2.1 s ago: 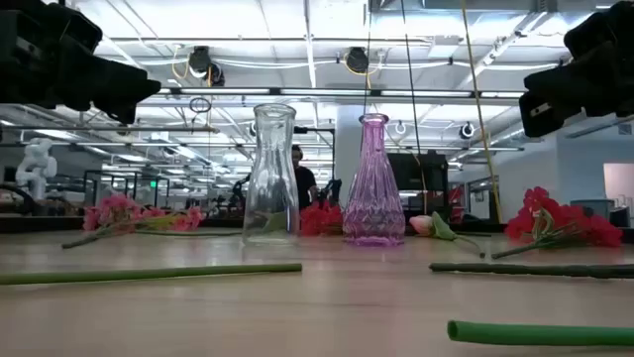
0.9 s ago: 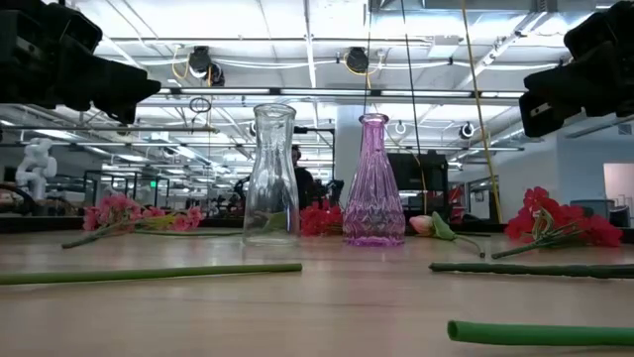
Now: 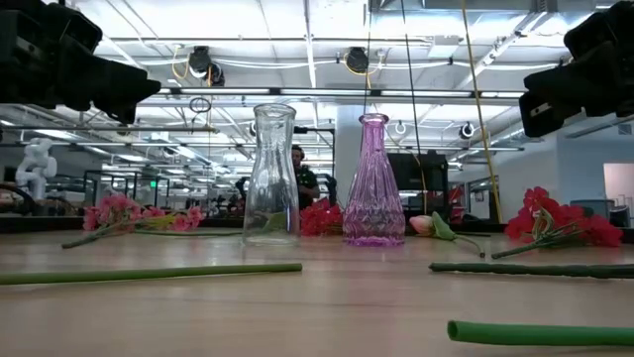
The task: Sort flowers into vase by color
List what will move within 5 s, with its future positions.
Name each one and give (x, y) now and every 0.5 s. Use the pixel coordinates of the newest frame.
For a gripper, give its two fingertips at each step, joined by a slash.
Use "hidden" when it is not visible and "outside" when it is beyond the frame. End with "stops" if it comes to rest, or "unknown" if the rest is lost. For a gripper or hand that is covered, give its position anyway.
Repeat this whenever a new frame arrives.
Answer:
red flower bunch: (559, 224) (559, 224) (559, 224) (559, 224) (559, 224) (559, 224) (559, 224) (559, 224) (559, 224) (565, 229) (547, 216)
robot's right gripper: (526, 83)/(526, 83) (526, 83)/(526, 83) (526, 80)/(526, 80) (502, 94)/(502, 94) (476, 97)/(476, 97) (477, 117)/(477, 117) (579, 175)/(579, 175) (562, 193)/(582, 191) (530, 217)/(569, 216) (557, 246)/(596, 246) (565, 246)/(571, 246)

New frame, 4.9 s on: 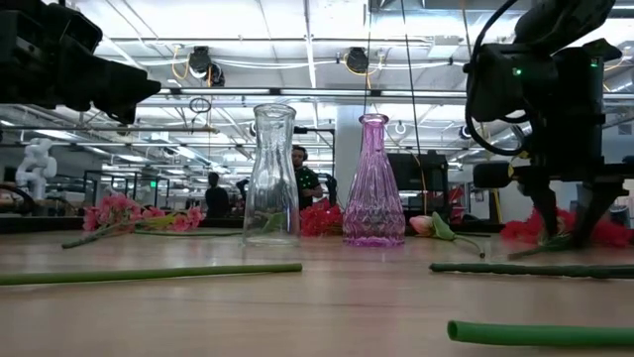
red flower bunch: (565, 232) (499, 171) (430, 85) (392, 31) (374, 30) (362, 38) (354, 43) (346, 49) (351, 60) (366, 73) (374, 79)
robot's left gripper: (158, 88)/(144, 79) (158, 89)/(144, 79) (158, 88)/(144, 79) (158, 88)/(144, 78) (160, 86)/(147, 77) (160, 91)/(147, 82) (160, 91)/(147, 82) (160, 91)/(147, 82) (160, 91)/(147, 82) (160, 91)/(147, 82) (171, 87)/(166, 77)
robot's right gripper: (561, 253)/(580, 254) (512, 182)/(513, 182) (435, 98)/(435, 98) (385, 13)/(385, 13) outside outside outside (346, 51)/(346, 51) (349, 57)/(351, 63) (373, 51)/(376, 60) (414, 58)/(414, 69)

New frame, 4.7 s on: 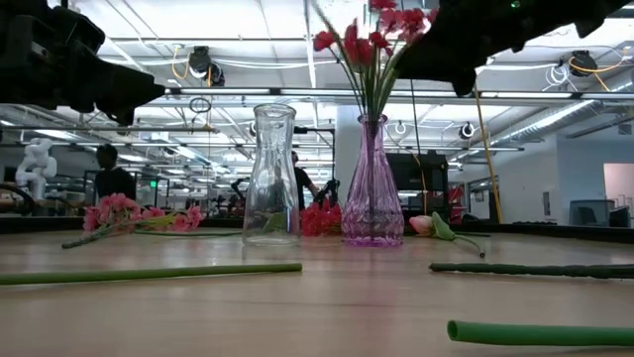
pink flower bunch: (133, 220) (133, 220) (133, 220) (133, 220) (133, 220) (139, 221) (151, 218) (178, 191) (220, 116) (263, 40) (271, 34)
robot's left gripper: (163, 92)/(152, 83) (170, 69)/(168, 55) (173, 62)/(176, 47) (155, 143)/(170, 136) (118, 200)/(139, 199) (108, 232)/(130, 234) (127, 239)/(129, 239) (165, 185)/(166, 184) (226, 37)/(226, 36) outside outside
robot's right gripper: (394, 66)/(396, 74) (434, 54)/(434, 68) (494, 113)/(498, 120) (497, 119)/(499, 122) (492, 122)/(494, 125) (492, 122)/(494, 125) (491, 122)/(493, 125) (503, 135)/(505, 138) stops

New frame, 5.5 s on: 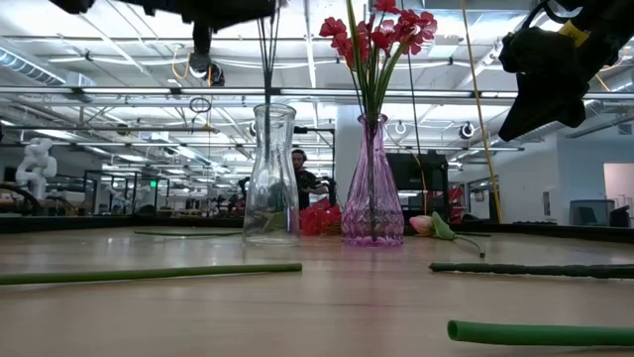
pink flower bunch: (268, 50) (279, 65) (280, 65) (274, 68) (267, 70) (262, 71) (262, 71) (262, 71) (261, 71) (254, 71) (255, 71)
robot's left gripper: (273, 8)/(273, 7) (285, 46)/(287, 41) (285, 46)/(286, 39) (282, 59)/(286, 44) (272, 57)/(277, 32) (256, 64)/(263, 41) (241, 76)/(248, 54) (211, 92)/(217, 72) (177, 63)/(179, 37) (128, 138)/(137, 130) (135, 176)/(144, 171)
robot's right gripper: (501, 137)/(502, 139) (501, 137)/(502, 139) (501, 137)/(502, 139) (501, 137)/(502, 139) (500, 137)/(502, 139) (499, 136)/(501, 138) (499, 136)/(501, 138) (499, 136)/(501, 139) (499, 137)/(501, 139) (496, 136)/(498, 137) (487, 128)/(488, 130)

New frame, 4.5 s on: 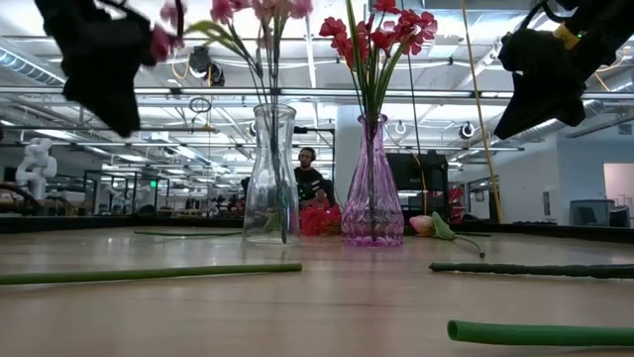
robot's left gripper: (128, 138)/(137, 130) (135, 176)/(144, 171) (125, 135)/(135, 128) (72, 128)/(96, 114) (44, 159)/(74, 144) (94, 162)/(113, 158) (148, 199)/(161, 201) (110, 210)/(121, 206) (45, 142)/(87, 118) (11, 169)/(63, 148) (60, 166)/(75, 148)
robot's right gripper: (496, 136)/(498, 137) (487, 128)/(488, 130) (485, 127)/(486, 129) (526, 145)/(526, 145) (528, 144)/(529, 144) (516, 139)/(516, 139) (514, 144)/(514, 144) (513, 150)/(513, 150) (516, 151)/(516, 152) (561, 141)/(561, 141) (578, 94)/(578, 94)

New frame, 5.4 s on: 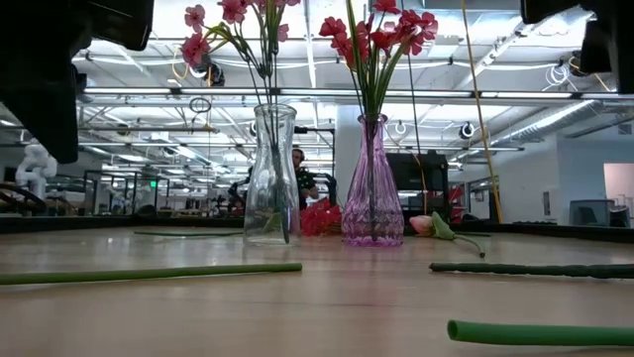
dark green flower stem: (535, 270) (535, 270) (535, 270) (544, 273) hidden hidden hidden (459, 24) (465, 28) (477, 39) (482, 44)
robot's left gripper: (75, 165)/(74, 152) (95, 160)/(91, 147) (216, 90)/(210, 54) (272, 44)/outside outside outside outside outside outside outside outside
robot's right gripper: (632, 93)/(632, 93) outside outside outside outside outside outside outside outside outside outside

